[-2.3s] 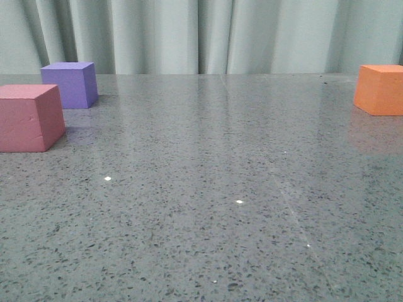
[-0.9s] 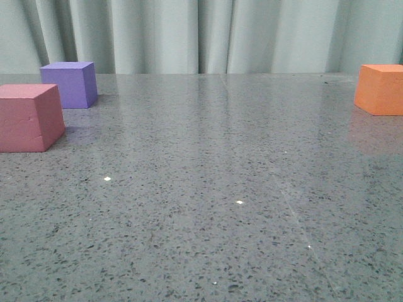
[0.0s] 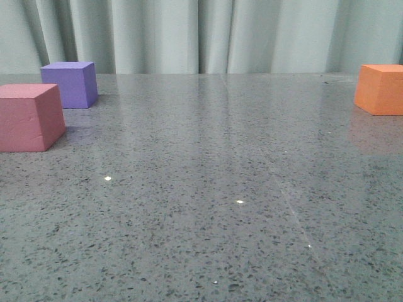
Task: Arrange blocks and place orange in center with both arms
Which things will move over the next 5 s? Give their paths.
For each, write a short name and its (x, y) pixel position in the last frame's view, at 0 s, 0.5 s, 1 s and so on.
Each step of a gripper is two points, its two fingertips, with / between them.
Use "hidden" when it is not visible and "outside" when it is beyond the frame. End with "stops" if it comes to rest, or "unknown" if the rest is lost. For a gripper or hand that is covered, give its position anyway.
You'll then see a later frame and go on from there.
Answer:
orange block: (384, 89) (384, 89) (384, 89) (384, 89) (384, 89) (384, 89) (384, 89) (382, 89) (378, 82) (353, 57) (290, 69)
robot's right gripper: outside outside outside outside (377, 31)/outside (370, 56)/outside (364, 77)/outside (366, 82)/(402, 84) (366, 82)/(402, 84) (334, 35)/(368, 40) (227, 37)/(262, 43)

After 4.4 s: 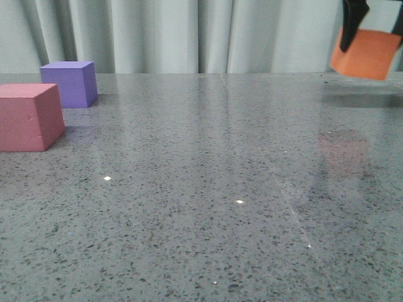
orange block: (365, 54) (302, 67) (240, 79) (202, 89) (201, 95) (200, 101) stops
robot's left gripper: outside outside outside outside outside outside outside outside outside outside (180, 25)/(201, 23)
robot's right gripper: (346, 46)/(381, 51) (249, 34)/(283, 40) (183, 71)/(222, 76) (180, 76)/(225, 82) (177, 68)/(224, 75) outside/(207, 6) outside/(331, 8) outside outside outside outside

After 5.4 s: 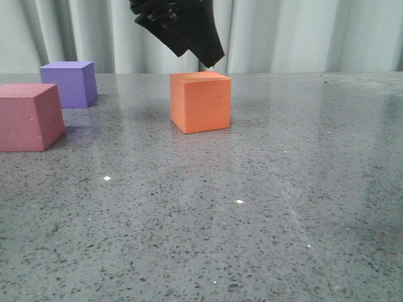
orange block: (200, 101) (200, 101) (199, 101) (198, 94) (172, 61) (105, 1) (76, 0) (42, 27) (44, 47) (42, 67) (50, 84)
robot's left gripper: (189, 48)/(213, 51) (193, 79)/(216, 83) (195, 90)/(211, 94) (196, 90)/(209, 93) (184, 46)/(201, 47) outside outside (34, 22)/(65, 22) (34, 51)/(64, 50) (34, 64)/(64, 62) (43, 76)/(71, 74)

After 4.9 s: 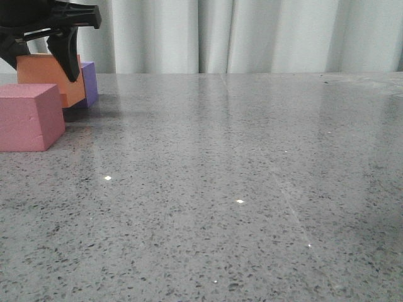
orange block: (51, 81) (48, 94) stops
robot's left gripper: (42, 76)/(71, 74) (39, 88)/(68, 86) (39, 90)/(72, 87) (36, 83)/(75, 79) outside outside outside outside outside outside outside

